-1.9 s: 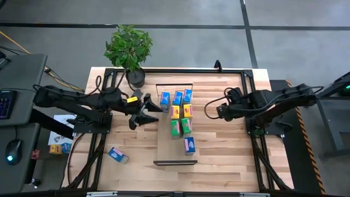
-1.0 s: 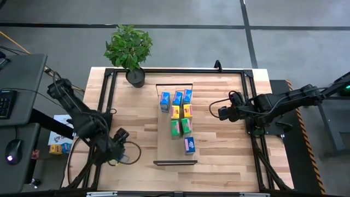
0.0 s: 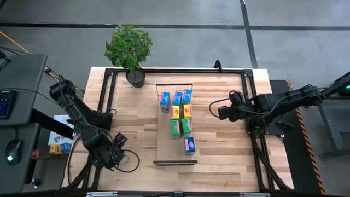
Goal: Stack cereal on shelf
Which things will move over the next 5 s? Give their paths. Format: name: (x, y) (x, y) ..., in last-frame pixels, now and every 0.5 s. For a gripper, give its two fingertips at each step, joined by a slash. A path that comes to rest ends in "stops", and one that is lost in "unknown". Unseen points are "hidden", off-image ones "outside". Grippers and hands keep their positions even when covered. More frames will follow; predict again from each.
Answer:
blue and pink cereal box: (118, 155) (119, 153) (127, 147) (157, 146) (164, 147) (164, 147) (164, 147) (164, 147) (165, 147) (166, 147) (168, 147)
robot's left gripper: (120, 150)/(112, 160) (121, 153)/(116, 159) (127, 143)/(122, 149) (156, 142)/(150, 146) (163, 146)/(157, 149) (166, 147)/(158, 150) (168, 143)/(160, 147) (153, 137)/(152, 139) (154, 144)/(154, 144) (160, 144)/(160, 144) (158, 148)/(158, 148)

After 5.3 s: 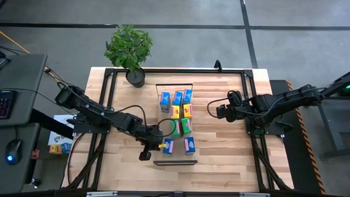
robot's left gripper: (159, 150)/(159, 150) (161, 153)/(161, 153) (159, 152)/(159, 152) (151, 131)/(151, 131) (143, 108)/(143, 108) (136, 106)/(136, 106) (137, 111)/(137, 111) stops
robot's right gripper: (218, 108)/(226, 106) (218, 108)/(226, 106) (218, 108)/(226, 106) (218, 109)/(226, 107) (212, 111)/(219, 108) (214, 114)/(215, 114) (215, 117)/(215, 117) (227, 108)/(227, 108) (221, 106)/(221, 106) (220, 110)/(220, 110) (220, 109)/(220, 109)

